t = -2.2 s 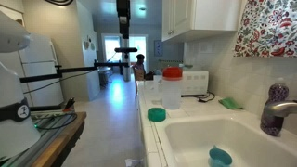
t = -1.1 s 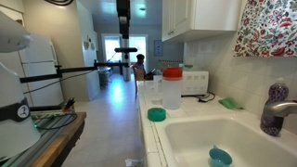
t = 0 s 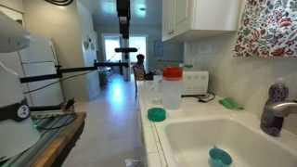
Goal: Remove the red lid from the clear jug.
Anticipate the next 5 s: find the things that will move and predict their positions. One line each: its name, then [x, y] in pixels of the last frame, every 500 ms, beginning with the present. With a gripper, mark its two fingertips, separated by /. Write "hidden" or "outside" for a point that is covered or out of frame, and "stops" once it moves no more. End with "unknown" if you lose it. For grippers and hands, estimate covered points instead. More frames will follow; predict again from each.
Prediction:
gripper: [125, 33]/[126, 38] [130, 29]/[130, 36] [158, 22]/[147, 33] [179, 19]/[163, 30] [175, 22]/[160, 32] [176, 25]/[161, 34] [182, 40]/[166, 46] [178, 49]/[162, 53] [176, 51]/[161, 55] [174, 58]/[162, 58] [180, 62]/[170, 64]

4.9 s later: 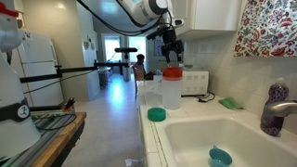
red lid: [172, 73] [172, 73] [172, 73] [172, 73] [172, 74] [172, 74] [173, 75] [173, 74] [172, 71] [173, 67] [174, 63]
gripper: [180, 61]/[170, 63] [177, 64]/[168, 66] [178, 62]/[168, 64] [180, 66]/[170, 67] [179, 67]/[170, 68] [178, 69]/[172, 69] [177, 69]/[174, 69] [177, 68]/[174, 68] [176, 64]/[173, 64] [177, 61]/[174, 61] [177, 56]/[174, 56]

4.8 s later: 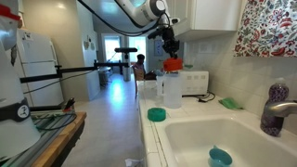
red lid: [173, 64] [176, 61] [180, 58] [186, 58] [187, 58] [196, 60] [199, 69] [198, 70] [198, 75] [201, 82] [202, 90]
gripper: [177, 58]/[174, 59] [179, 51]/[175, 52] [183, 50]/[180, 50] [190, 50]/[186, 51] [191, 50]/[187, 51] [201, 52]/[198, 52] [204, 62]/[201, 62] [204, 64]/[202, 63] [203, 68]/[201, 67] [208, 76]/[206, 75] [209, 83]/[207, 82]

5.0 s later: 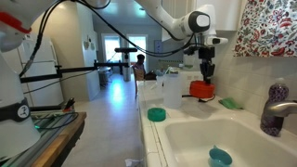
red lid: [202, 90] [201, 90] [202, 95] [204, 101] [206, 105] [207, 108] stops
gripper: [209, 83]/[207, 82] [208, 85]/[205, 84] [206, 91]/[204, 91] [210, 96]/[208, 95] [211, 99]/[209, 97] [212, 102]/[210, 100] [215, 100]/[209, 96] [223, 82]/[218, 78] [223, 75]/[221, 73] [208, 67]/[209, 69] [190, 65]/[191, 69]

